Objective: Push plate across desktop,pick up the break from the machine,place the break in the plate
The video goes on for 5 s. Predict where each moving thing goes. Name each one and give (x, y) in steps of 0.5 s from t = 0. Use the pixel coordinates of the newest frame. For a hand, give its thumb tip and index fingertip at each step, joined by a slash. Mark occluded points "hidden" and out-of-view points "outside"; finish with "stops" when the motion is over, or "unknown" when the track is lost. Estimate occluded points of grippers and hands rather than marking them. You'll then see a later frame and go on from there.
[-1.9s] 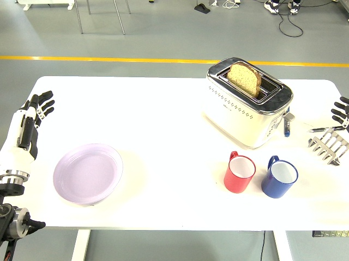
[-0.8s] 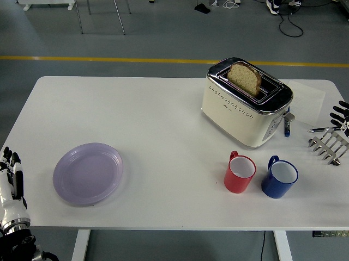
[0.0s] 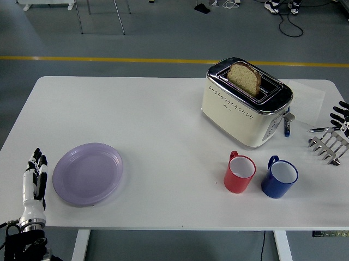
purple plate: (88, 174) (88, 174) (88, 174) (93, 174) (99, 175) (108, 177) (116, 181) (126, 184) (136, 187) (143, 190) (145, 191)
left robot hand: (44, 156)/(38, 148) (52, 154)/(47, 146) (55, 153)/(51, 145) (59, 153)/(56, 146) (66, 154)/(64, 147) (75, 156)/(75, 149) (83, 156)/(83, 149) (92, 158)/(95, 150) (102, 157)/(106, 149) (109, 156)/(115, 148) (111, 157)/(117, 148)
right robot hand: (346, 113)/(340, 102) (346, 111)/(339, 101) (347, 110)/(340, 101) (346, 111)/(339, 101) (344, 111)/(338, 101) (343, 112)/(336, 102) (341, 113)/(334, 103) (339, 115)/(332, 105) (337, 117)/(331, 107) stops

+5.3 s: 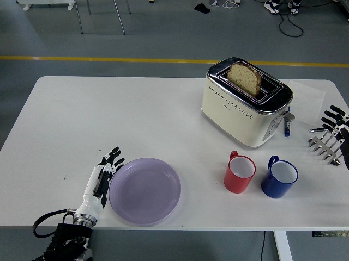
purple plate: (145, 191) (145, 191) (145, 192) (149, 192) (155, 193) (160, 193) (165, 195) (168, 195) stops
left robot hand: (112, 156)/(118, 147) (105, 158)/(111, 149) (111, 161)/(117, 152) (117, 159)/(124, 150) (125, 154)/(132, 146) (130, 152)/(137, 145) (135, 152)/(143, 145) (139, 153)/(146, 146) (130, 143)/(137, 136) (100, 124)/(109, 115) (67, 122)/(78, 112)
right robot hand: (338, 116)/(331, 107) (339, 113)/(333, 103) (338, 111)/(332, 101) (337, 110)/(331, 100) (335, 108)/(328, 99) (333, 108)/(327, 98) (329, 111)/(322, 102) (327, 115)/(320, 105) (328, 116)/(321, 107) (330, 117)/(323, 107) (331, 105)/(324, 95)

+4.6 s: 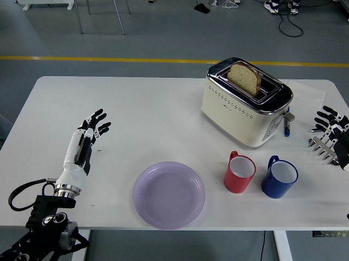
left robot hand: (93, 120)/(102, 110) (61, 122)/(72, 112) (40, 122)/(53, 113) (38, 121)/(51, 112) (35, 119)/(49, 110) (37, 120)/(50, 111) (38, 118)/(51, 110) (39, 117)/(53, 108) (42, 116)/(56, 107) (44, 115)/(57, 106) (43, 111)/(58, 104)
right robot hand: (330, 117)/(323, 107) (331, 102)/(324, 91) (315, 84)/(313, 69) (276, 69)/(280, 44) (239, 63)/(242, 32) (236, 68)/(236, 43) (234, 77)/(233, 55) (237, 71)/(236, 50) (238, 74)/(238, 55) (239, 77)/(239, 60) (241, 74)/(242, 61)

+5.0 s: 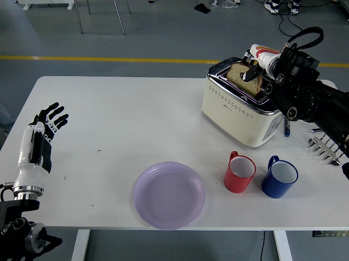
slice of bread: (243, 85) (245, 80) (247, 49) (238, 44) (194, 134) (181, 182) (166, 187) stops
left robot hand: (43, 111)/(58, 104) (40, 109)/(55, 101) (39, 112)/(53, 104) (37, 116)/(52, 109) (38, 125)/(52, 119) (41, 128)/(54, 121) (40, 127)/(55, 121) (36, 124)/(50, 117) (34, 121)/(48, 114) stops
right robot hand: (241, 74)/(242, 61) (244, 69)/(245, 58) (247, 33)/(248, 26) (238, 25)/(239, 20) (190, 117)/(187, 108) (175, 165)/(173, 156) (164, 168)/(163, 160) (167, 169)/(167, 160) (168, 167)/(166, 158) (163, 152)/(157, 134) (156, 133)/(146, 108)

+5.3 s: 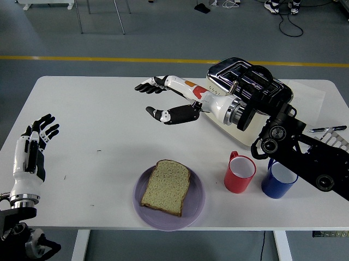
left robot hand: (37, 122)/(50, 115) (36, 123)/(50, 116) (32, 120)/(47, 112) (39, 124)/(53, 117) (44, 126)/(57, 119) (48, 118)/(63, 111) (53, 110)/(69, 104) (55, 109)/(70, 103) (56, 108)/(71, 102) (50, 105)/(65, 98) (51, 107)/(65, 100)
right robot hand: (147, 109)/(135, 89) (207, 30)/(197, 9) (299, 59)/(287, 44) (319, 94)/(308, 83) (333, 100)/(323, 90) (346, 99)/(339, 88) (348, 101)/(347, 90) (348, 98)/(348, 88) (348, 97)/(348, 86) stops

